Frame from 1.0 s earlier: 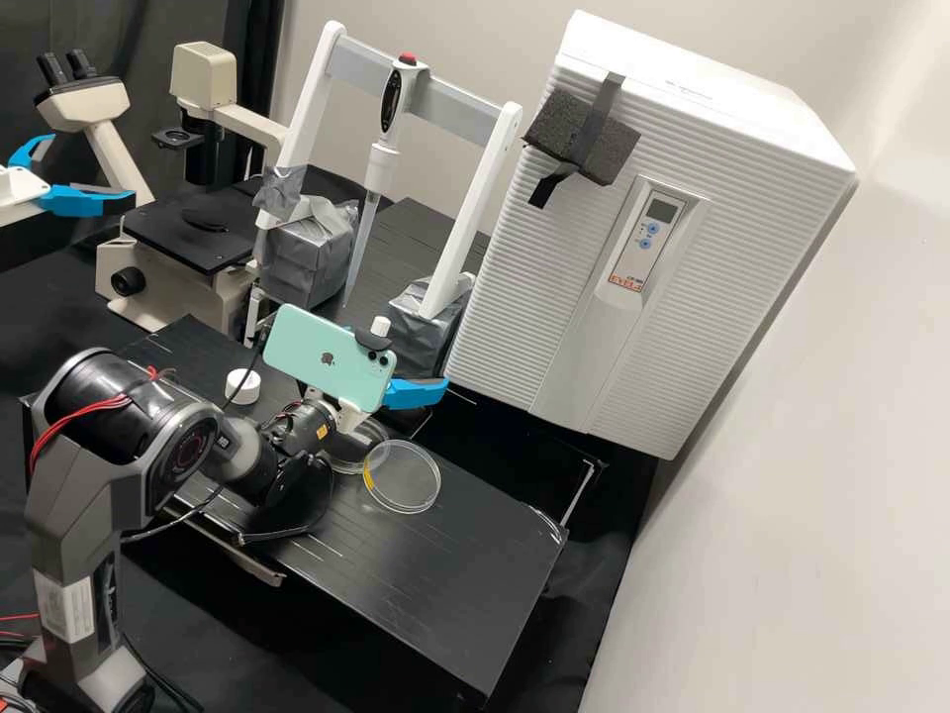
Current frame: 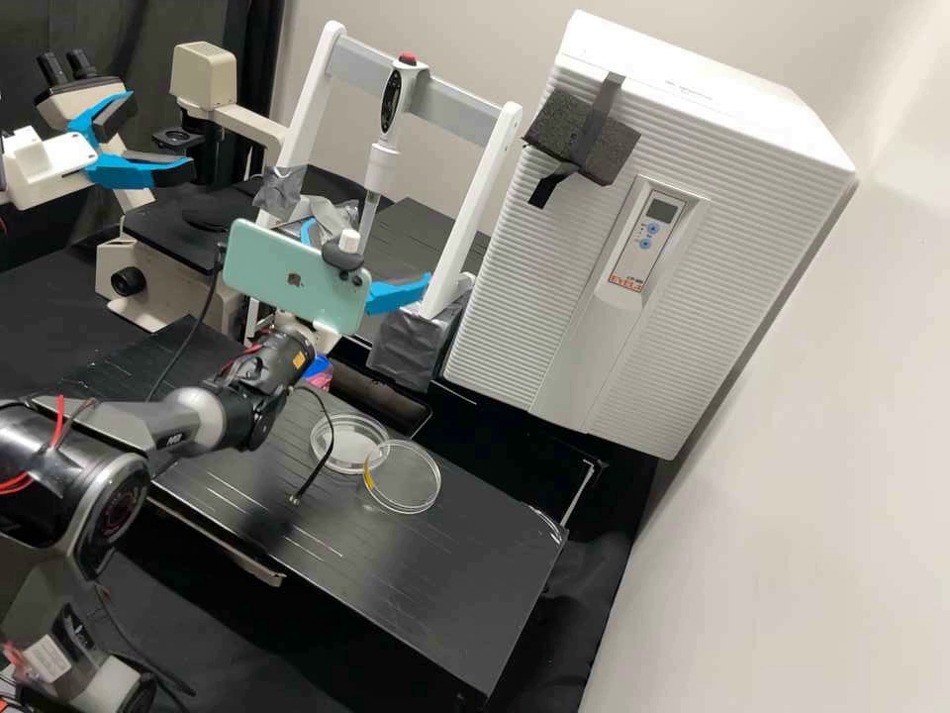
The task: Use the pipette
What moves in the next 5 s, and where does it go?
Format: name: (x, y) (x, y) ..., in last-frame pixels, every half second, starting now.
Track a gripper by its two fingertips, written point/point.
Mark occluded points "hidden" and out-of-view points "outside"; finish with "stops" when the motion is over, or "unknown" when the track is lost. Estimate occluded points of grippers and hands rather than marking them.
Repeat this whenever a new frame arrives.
white electronic pipette: (380, 172) (380, 172) (380, 172) (380, 172) (380, 172) (380, 172) (380, 172) (377, 172) (378, 169) (370, 177) (358, 188)
robot's left gripper: (168, 166)/(118, 106) (191, 191)/(134, 130) (191, 192)/(134, 131) (195, 201)/(138, 138) (193, 199)/(136, 137) (193, 198)/(135, 136) (192, 198)/(134, 136) (191, 197)/(132, 135) (191, 198)/(132, 136) (190, 200)/(132, 139) (192, 238)/(141, 176)
robot's right gripper: (427, 279)/(320, 226) (437, 202)/(329, 149) (404, 168)/(376, 156) (410, 160)/(383, 148) (404, 171)/(377, 160) (404, 172)/(376, 160) (400, 171)/(373, 159) (398, 170)/(371, 159) (398, 166)/(370, 155) (407, 142)/(379, 127) (369, 194)/(342, 180)

